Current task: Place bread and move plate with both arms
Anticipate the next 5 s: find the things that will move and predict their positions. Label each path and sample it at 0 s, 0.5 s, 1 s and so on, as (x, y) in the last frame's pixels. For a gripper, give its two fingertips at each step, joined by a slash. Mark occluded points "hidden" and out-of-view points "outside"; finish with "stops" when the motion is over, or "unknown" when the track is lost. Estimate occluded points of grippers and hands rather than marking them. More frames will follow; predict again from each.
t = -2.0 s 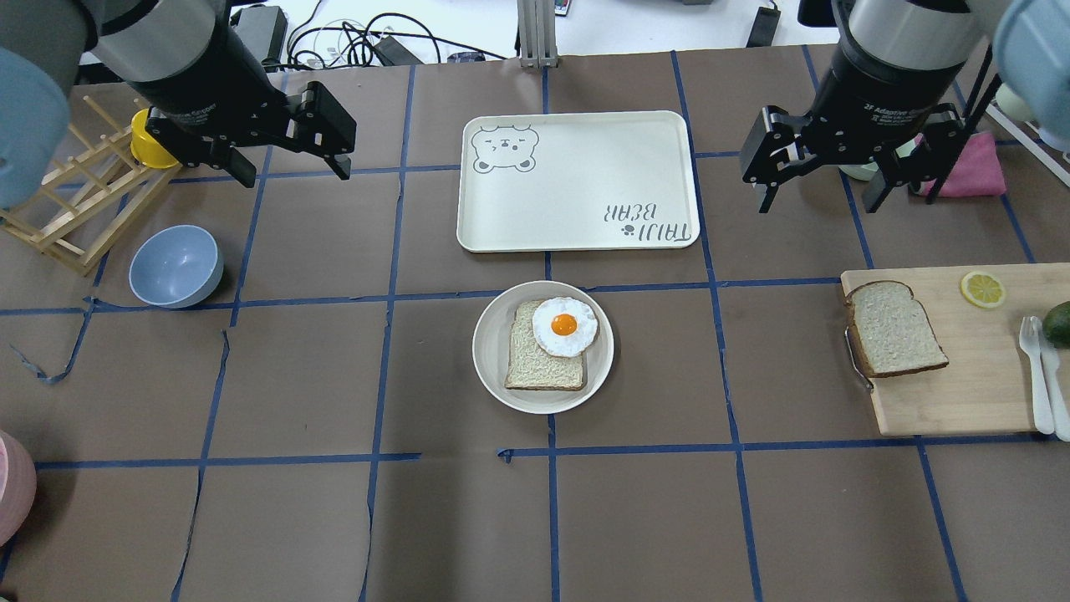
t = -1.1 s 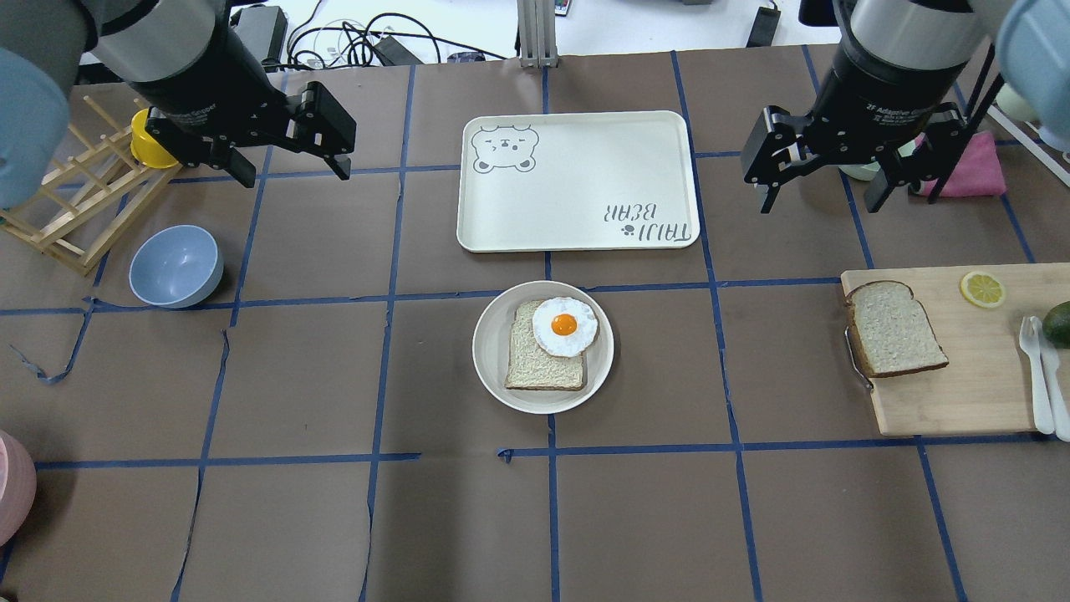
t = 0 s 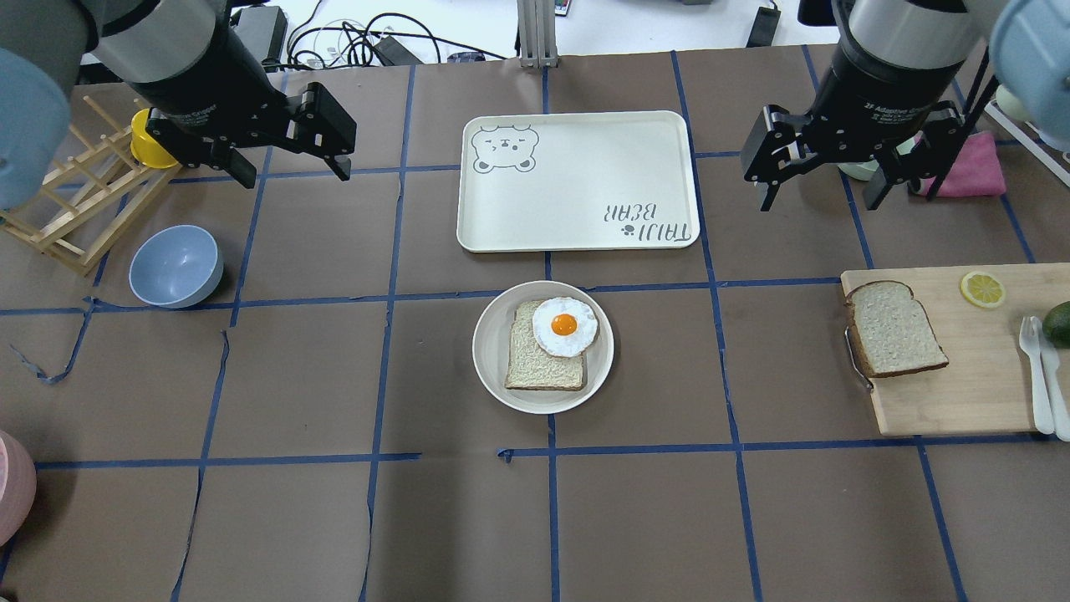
robot's right gripper: (766, 203)/(863, 203) (765, 205)/(862, 205) (780, 205)/(874, 208) (808, 241)/(896, 251) (813, 257)/(894, 263) (807, 289)/(880, 292) (829, 319)/(891, 325) (837, 323)/(893, 330) (836, 317)/(891, 324) (836, 316)/(884, 322) (840, 316)/(876, 322)

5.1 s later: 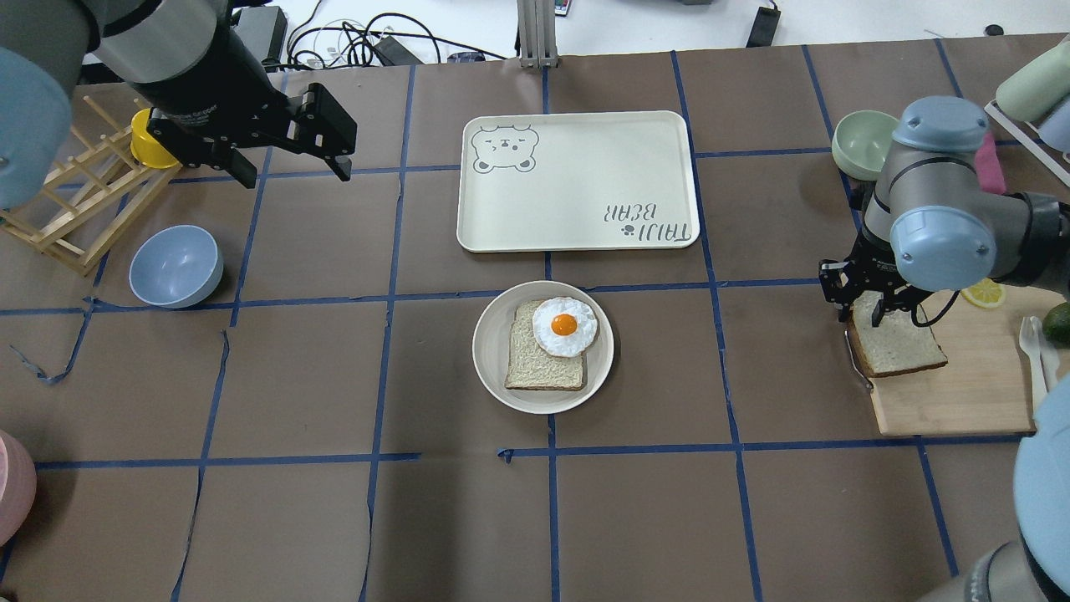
bread slice with dark crust: (894, 329) (895, 326) (899, 312) (877, 280) (726, 275) (617, 300) (570, 322) (570, 334) (570, 340) (561, 341) (555, 342)
robot's right gripper: (843, 317)/(873, 321) (856, 313)/(860, 314) (870, 291)/(874, 292) (852, 250)/(856, 251) (702, 242)/(705, 243) (591, 266)/(593, 267) (554, 283)/(556, 285) (555, 300)/(557, 301) (551, 306)/(553, 307) (537, 312)/(540, 313) (525, 311)/(536, 316)

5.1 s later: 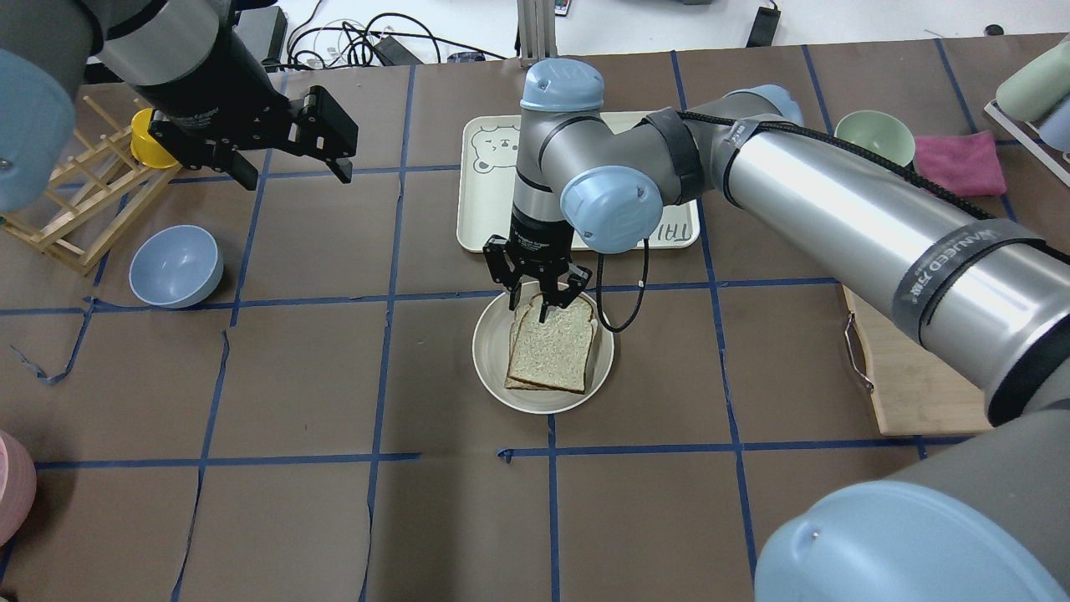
robot's left gripper: (259, 183)/(345, 175) (259, 182)/(345, 173) (268, 192)/(352, 183) (314, 229)/(389, 215) (384, 290)/(450, 275) (419, 336)/(478, 322) (440, 354)/(486, 342) (465, 361)/(509, 351) (465, 358)/(509, 348) (463, 358)/(500, 350) (481, 350)/(484, 349)
robot's right gripper: (520, 308)/(541, 316) (519, 266)/(581, 287) (589, 221)/(664, 233) (664, 216)/(747, 213) (705, 203)/(789, 200) (708, 201)/(794, 198) stops

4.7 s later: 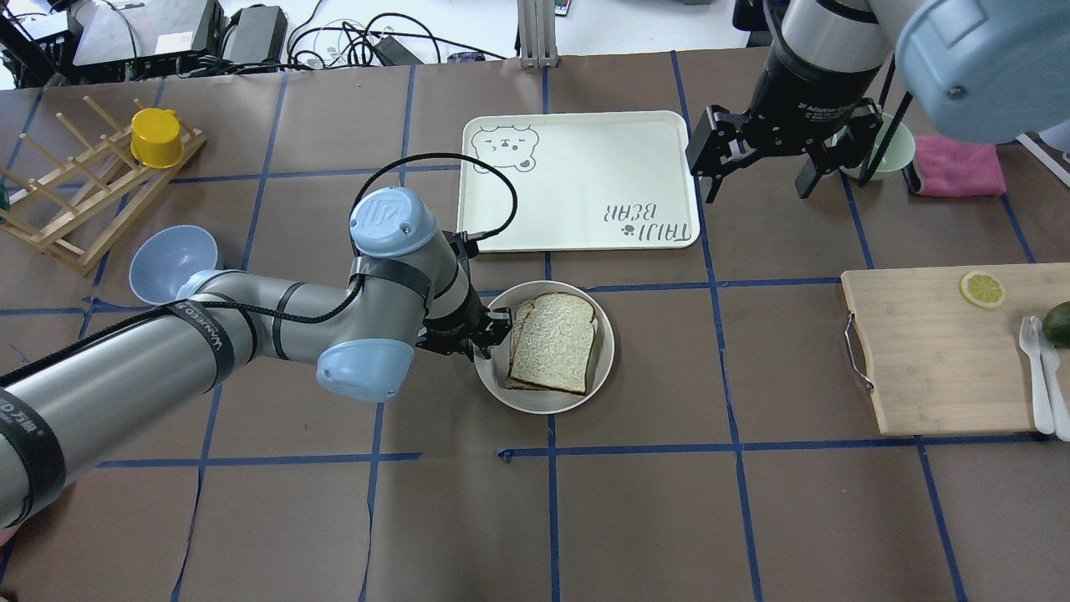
bread slice with dark crust: (553, 343) (556, 335) (553, 313) (546, 283) (546, 227) (548, 171) (560, 167) (568, 170) stops
round white plate: (543, 346) (545, 338) (542, 319) (534, 291) (534, 234) (538, 178) (551, 172) (559, 177) stops
pale bread slice: (547, 346) (548, 338) (545, 319) (538, 290) (539, 233) (543, 178) (555, 174) (563, 177) stops
robot's left gripper: (472, 356)/(492, 351) (481, 345)/(484, 344) (474, 330)/(477, 329) (468, 305)/(471, 304) (467, 250)/(470, 248) (477, 191)/(479, 190) (490, 183)/(493, 182) (500, 189)/(502, 188) (487, 191)/(511, 180) (458, 185)/(509, 161) (382, 190)/(452, 171)

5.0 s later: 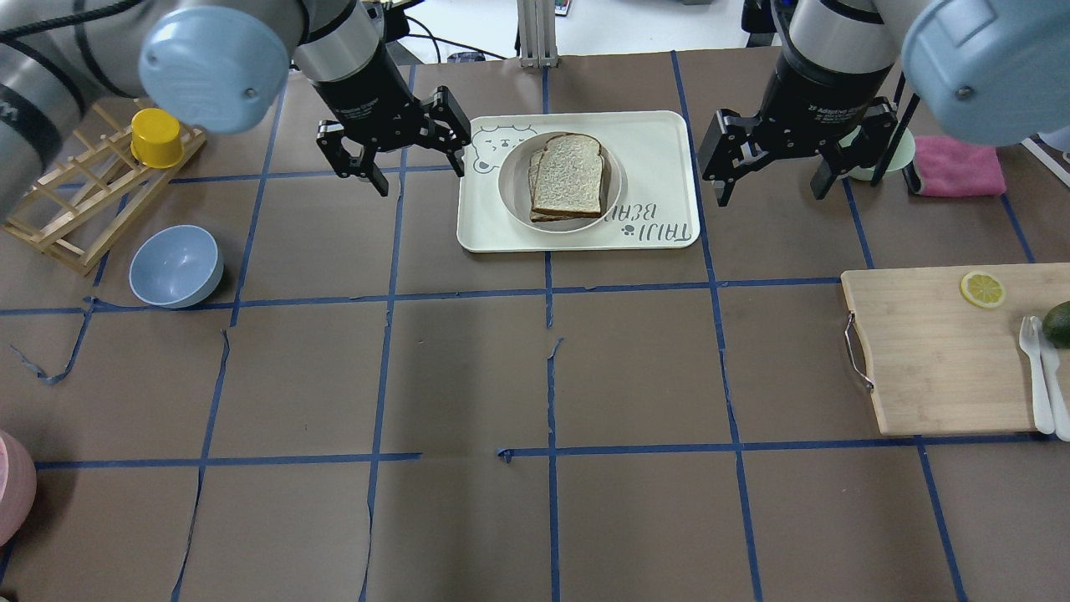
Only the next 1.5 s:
robot's left gripper: (388, 190)/(457, 170) (307, 178)/(390, 169) (296, 179)/(382, 171) (295, 177)/(381, 169)

